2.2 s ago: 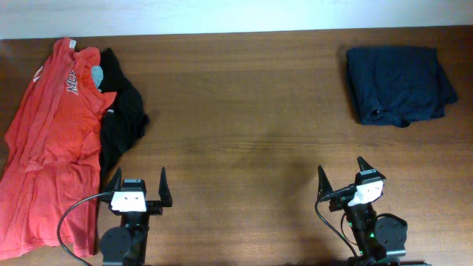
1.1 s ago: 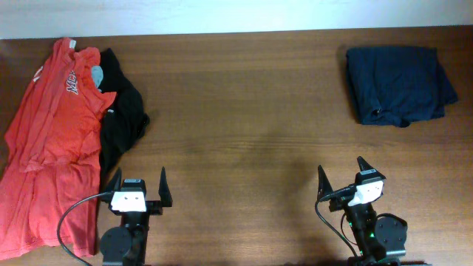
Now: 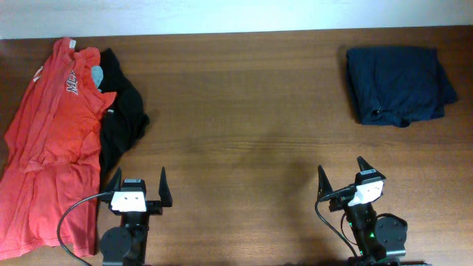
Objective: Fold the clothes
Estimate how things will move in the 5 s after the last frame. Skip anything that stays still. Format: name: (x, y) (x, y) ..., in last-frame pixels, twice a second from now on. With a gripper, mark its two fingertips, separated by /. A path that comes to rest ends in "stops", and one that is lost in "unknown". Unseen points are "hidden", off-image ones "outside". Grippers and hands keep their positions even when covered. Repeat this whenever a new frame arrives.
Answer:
robot's left gripper: (120, 170)/(160, 168) (117, 167)/(158, 165) (116, 164)/(158, 162) (120, 139)/(163, 142) (129, 110)/(170, 115) (151, 99)/(186, 105) (167, 112)/(196, 116) (158, 107)/(188, 106) (120, 84)/(157, 81) (59, 73)/(99, 61) (53, 92)/(89, 79)
robot's right gripper: (321, 166)/(358, 158) (321, 166)/(358, 157) (321, 165)/(358, 157) (326, 147)/(366, 138) (312, 108)/(348, 99) (302, 101)/(334, 96) (299, 103)/(330, 98) (295, 116)/(324, 115) (295, 120)/(324, 119) (295, 115)/(324, 114) (295, 115)/(324, 113)

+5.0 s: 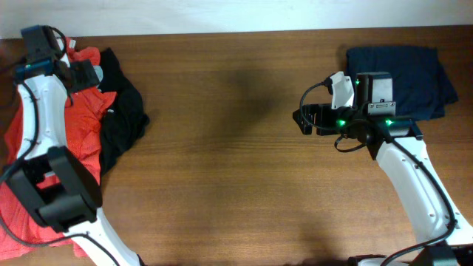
red soccer T-shirt: (62, 111) (62, 111) (62, 111) (62, 111) (59, 112) (78, 108) (139, 92) (189, 90) (222, 108) (254, 126) (254, 126)
robot's left gripper: (53, 92)/(89, 79) (35, 100)/(69, 87) (52, 108)/(82, 98) (61, 103)/(73, 99) (59, 94)/(60, 94) (46, 34)/(47, 34) (115, 4)/(115, 4) (186, 21)/(186, 21) (233, 29)/(238, 31) (215, 31)/(245, 42) (184, 56)/(214, 64)
robot's right gripper: (295, 115)/(324, 113) (295, 115)/(324, 114) (292, 119)/(321, 119) (292, 118)/(320, 118) (292, 115)/(320, 114) (300, 98)/(330, 96) (326, 89)/(367, 87) (335, 93)/(378, 91) (359, 90)/(403, 96) (356, 91)/(396, 98) (327, 90)/(356, 97)

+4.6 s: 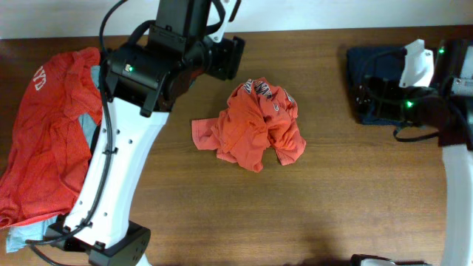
red soccer T-shirt: (254, 126) (254, 126) (254, 126) (254, 126) (254, 126) (254, 126) (254, 126) (262, 123) (280, 115) (298, 107) (302, 106)
robot's left gripper: (207, 38)/(238, 49) (188, 62)/(217, 69) (168, 70)/(193, 68) (127, 70)/(152, 61) (123, 70)/(148, 61) (123, 70)/(149, 61) (123, 71)/(149, 61) (123, 71)/(149, 61) (123, 71)/(149, 62) (155, 71)/(181, 72) (217, 90)/(234, 105)
robot's right gripper: (350, 92)/(389, 98) (321, 94)/(347, 101) (281, 107)/(308, 101) (235, 120)/(259, 112) (221, 133)/(242, 130) (232, 131)/(250, 129) (237, 122)/(249, 122) (243, 121)/(243, 121) (301, 59)/(301, 59) (358, 56)/(358, 56) (356, 53)/(356, 53)

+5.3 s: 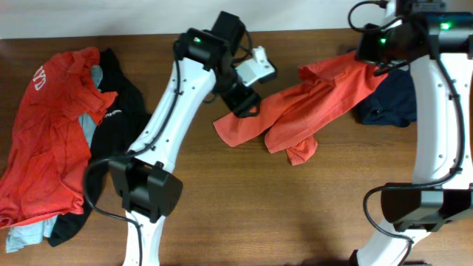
red soccer T-shirt: (303, 106) (314, 104) (315, 104) (318, 103) (299, 90) (288, 87) (218, 118) (187, 120) (215, 89) stops
robot's left gripper: (246, 97)/(260, 114) (299, 114)/(311, 133) (299, 119)/(305, 124) (302, 119)/(302, 119) (245, 60)/(245, 60) (218, 45)/(218, 45) (138, 25)/(138, 25) (152, 11)/(152, 11) outside outside outside
robot's right gripper: (365, 53)/(365, 53) (366, 53)/(367, 53) (367, 53)/(367, 53) (371, 55)/(371, 55) (370, 56)/(371, 56) (363, 59)/(364, 59) (390, 64)/(397, 66) (368, 63)/(384, 68) (362, 63)/(377, 68) (323, 80)/(336, 82) (335, 76)/(347, 80)

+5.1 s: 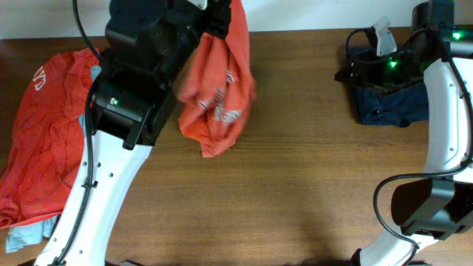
red soccer T-shirt: (217, 87) (220, 101) (210, 101) (211, 102) (210, 103) (210, 104) (215, 101) (248, 84) (265, 85) (262, 103) (269, 113)
robot's left gripper: outside outside outside outside outside outside outside outside (98, 25)/(98, 25) (141, 46)/(141, 46) (166, 57)/(166, 57)
robot's right gripper: (335, 77)/(347, 81) (294, 97)/(307, 95) (267, 107)/(281, 109) (261, 117)/(278, 127) (248, 120)/(266, 133) (255, 127)/(260, 131) (283, 116)/(284, 116) (373, 29)/(373, 29) (422, 26)/(422, 26) (415, 34)/(415, 34) (400, 47)/(400, 47)

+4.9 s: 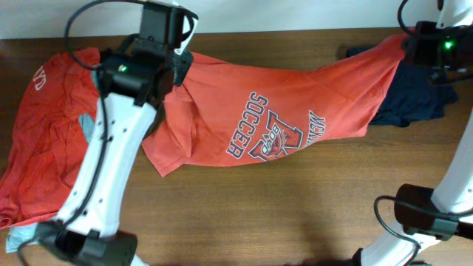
red soccer T-shirt: (268, 112) (272, 117) (273, 120) (273, 120) (273, 120) (273, 120) (273, 120) (272, 119) (268, 115) (260, 100) (265, 87)
robot's left gripper: (162, 54)/(162, 54) (188, 79)/(188, 79) (190, 82)/(202, 90) (183, 100)/(196, 111) (192, 106)/(202, 118) (194, 98)/(204, 111) (191, 96)/(199, 105) (192, 98)/(192, 98) (174, 63)/(174, 63) (145, 23)/(145, 23) (127, 16)/(127, 16)
robot's right gripper: (403, 45)/(403, 45) (391, 55)/(391, 55) (390, 55)/(390, 56) (390, 55)/(390, 56) (390, 56)/(390, 56) (389, 56)/(390, 56) (389, 56)/(390, 56) (389, 56)/(390, 56) (390, 56)/(390, 56) (395, 47)/(395, 47) (405, 46)/(405, 46)

